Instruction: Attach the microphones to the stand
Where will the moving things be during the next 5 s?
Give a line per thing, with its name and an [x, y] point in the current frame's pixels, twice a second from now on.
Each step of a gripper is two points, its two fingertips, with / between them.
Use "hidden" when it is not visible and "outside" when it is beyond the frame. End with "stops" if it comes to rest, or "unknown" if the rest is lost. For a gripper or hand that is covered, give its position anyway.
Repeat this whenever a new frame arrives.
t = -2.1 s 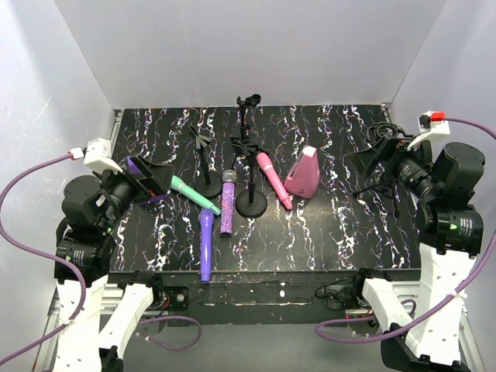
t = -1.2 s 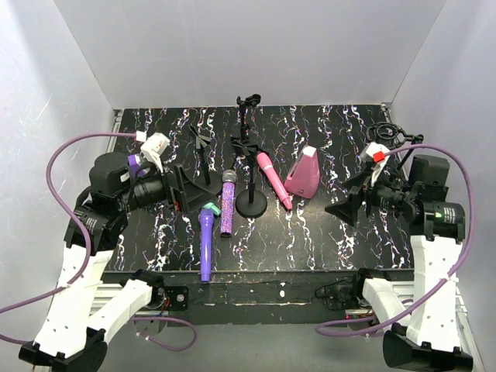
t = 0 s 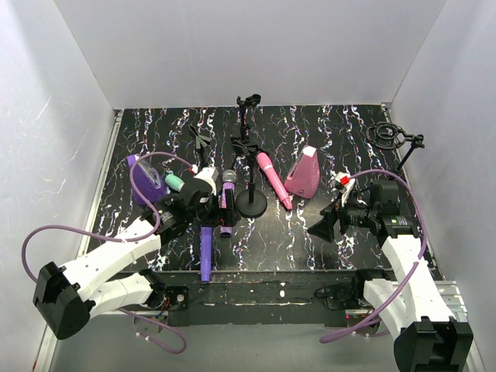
glittery purple microphone with silver head: [228, 203] [228, 203] [228, 202] [226, 198] [222, 192] [228, 200] [268, 208] [299, 165] [322, 136] [335, 128] [343, 120]
robot's left gripper: [215, 216]/[239, 217] [218, 219]/[238, 218] [222, 224]/[235, 224] [223, 221]/[232, 220] [210, 211]/[220, 211] [207, 213]/[216, 216] [243, 219]/[250, 223] [270, 184]/[278, 186] [300, 152]/[308, 155] [312, 148]/[321, 151] [306, 149]/[327, 158]
robot's right gripper: [308, 229]/[319, 213] [309, 225]/[321, 209] [311, 223]/[324, 208] [311, 223]/[324, 208] [312, 227]/[322, 209] [313, 216]/[317, 198] [311, 221]/[314, 201] [319, 196]/[330, 175] [334, 127]/[345, 139] [342, 107]/[346, 124] [346, 105]/[349, 114]

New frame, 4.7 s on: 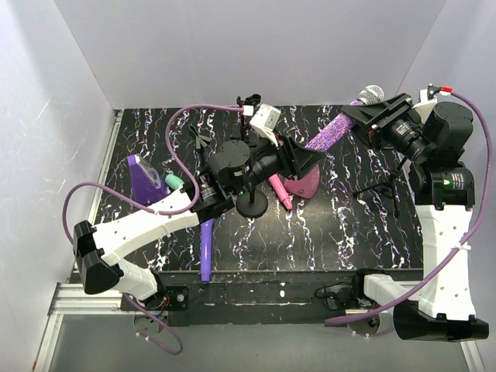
glittery purple microphone with silver head: [339, 126] [352, 115] [389, 97] [402, 89] [398, 92] [402, 95] [401, 96] [396, 102] [394, 109] [392, 124] [392, 134]
robot's left gripper: [314, 148]/[323, 151] [291, 154]/[315, 167] [218, 186]/[238, 203] [204, 196]/[225, 210] [204, 198]/[225, 212] [204, 199]/[225, 212] [202, 199]/[223, 213] [202, 199]/[223, 213] [201, 199]/[221, 213] stops
robot's right gripper: [344, 109]/[346, 119] [351, 98]/[358, 103] [383, 85]/[400, 81] [394, 78]/[412, 75] [391, 82]/[408, 80] [394, 88]/[411, 86] [397, 86]/[414, 85] [387, 96]/[403, 93] [386, 102]/[402, 98] [387, 122]/[402, 120] [386, 126]/[400, 124]

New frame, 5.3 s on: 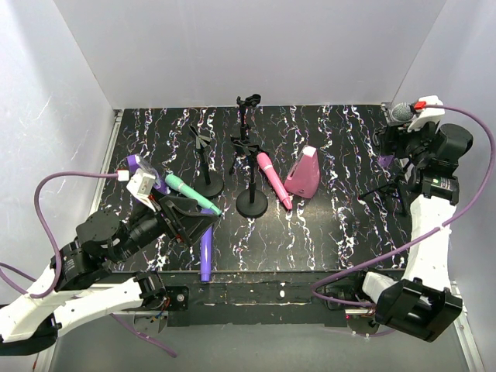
black round-base microphone stand with clip: [251, 183] [251, 183] [251, 183] [251, 183] [251, 183] [251, 183] [251, 183] [251, 183] [251, 186] [259, 207] [265, 218]
robot's left gripper: [198, 201]/[218, 214] [196, 202]/[215, 215] [195, 203]/[216, 215] [199, 205]/[223, 213] [197, 209]/[224, 213] [183, 226]/[210, 223] [184, 223]/[212, 222] [185, 222]/[213, 221] [186, 222]/[215, 221] [189, 221]/[217, 223] [209, 220]/[233, 230]
robot's right gripper: [381, 135]/[407, 130] [384, 121]/[417, 113] [364, 135]/[394, 113] [345, 168]/[360, 141] [315, 201]/[318, 173] [284, 201]/[284, 175] [262, 182]/[267, 161] [250, 178]/[254, 163] [247, 174]/[247, 170] [255, 192]/[255, 192] [274, 218]/[271, 209]

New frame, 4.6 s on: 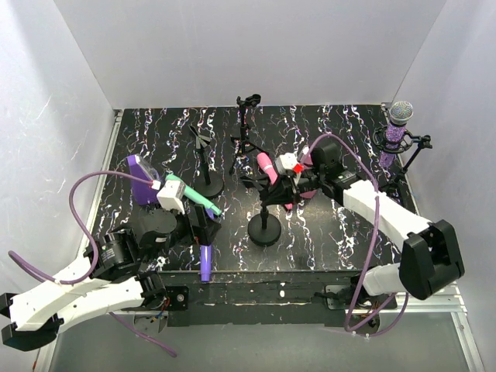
plain purple microphone: [205, 245] [205, 245] [205, 245] [205, 245] [206, 245] [207, 246] [209, 243] [213, 219] [217, 194] [221, 177] [224, 178]
robot's left gripper: [193, 221]/[220, 224] [211, 220]/[235, 231] [202, 226]/[229, 232] [199, 233]/[228, 234] [195, 234]/[219, 233] [203, 233]/[214, 233] [209, 232]/[218, 232] [211, 195]/[218, 200] [225, 165]/[232, 173] [224, 165]/[231, 174] [230, 164]/[236, 172]
robot's right gripper: [260, 202]/[260, 202] [277, 220]/[274, 207] [292, 226]/[290, 208] [301, 246]/[301, 226] [302, 240]/[304, 220] [303, 239]/[305, 219] [304, 241]/[306, 220] [310, 217]/[309, 191] [290, 211]/[286, 185] [276, 211]/[272, 184] [267, 208]/[265, 184]

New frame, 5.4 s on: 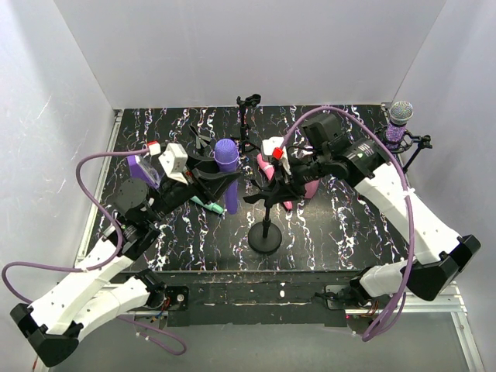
plain purple microphone: [229, 175] [241, 171] [244, 178] [247, 179] [247, 181] [244, 187] stops
robot's left gripper: [233, 161]/[239, 169] [245, 157]/[252, 164] [246, 165]/[252, 171] [252, 164]/[258, 170] [252, 169]/[257, 175] [248, 168]/[260, 183] [237, 173]/[254, 193] [205, 188]/[222, 208] [205, 209]/[222, 227] [207, 213]/[225, 228] [208, 213]/[226, 227]
robot's right gripper: [266, 199]/[266, 194] [267, 203]/[265, 192] [264, 204]/[263, 193] [264, 203]/[264, 193] [266, 210]/[265, 195] [267, 214]/[266, 195] [272, 220]/[268, 199] [284, 230]/[278, 204] [280, 234]/[278, 213] [272, 225]/[270, 206] [268, 218]/[266, 203]

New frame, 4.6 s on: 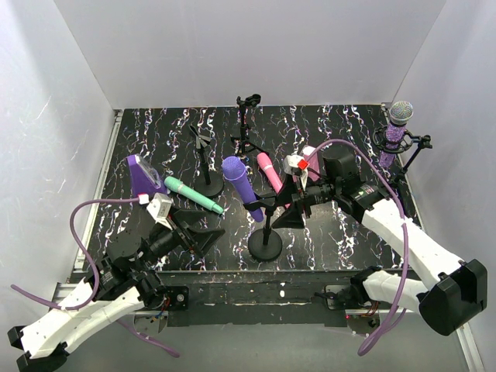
plain purple microphone: [243, 188] [243, 188] [243, 188] [246, 185] [288, 171] [314, 152] [324, 128] [333, 104] [339, 105] [344, 105] [358, 108]
black round-base microphone stand with clip: [266, 228] [266, 228] [269, 230] [280, 231] [316, 223] [334, 207] [335, 185] [336, 162] [338, 160] [339, 159] [342, 163]
robot's left gripper: [207, 212]/[225, 228] [209, 212]/[226, 227] [208, 212]/[226, 227] [206, 213]/[224, 227] [205, 213]/[223, 227] [203, 212]/[220, 227] [199, 212]/[216, 229] [199, 214]/[216, 230] [201, 214]/[218, 229] [197, 214]/[214, 231] [196, 216]/[214, 231]
robot's right gripper: [271, 225]/[269, 206] [267, 217]/[266, 203] [263, 210]/[262, 206] [272, 209]/[272, 204] [315, 202]/[316, 197] [338, 183]/[341, 179] [340, 157]/[344, 154] [338, 137]/[343, 135] [338, 138]/[342, 136] [339, 144]/[353, 136] [342, 164]/[364, 153]

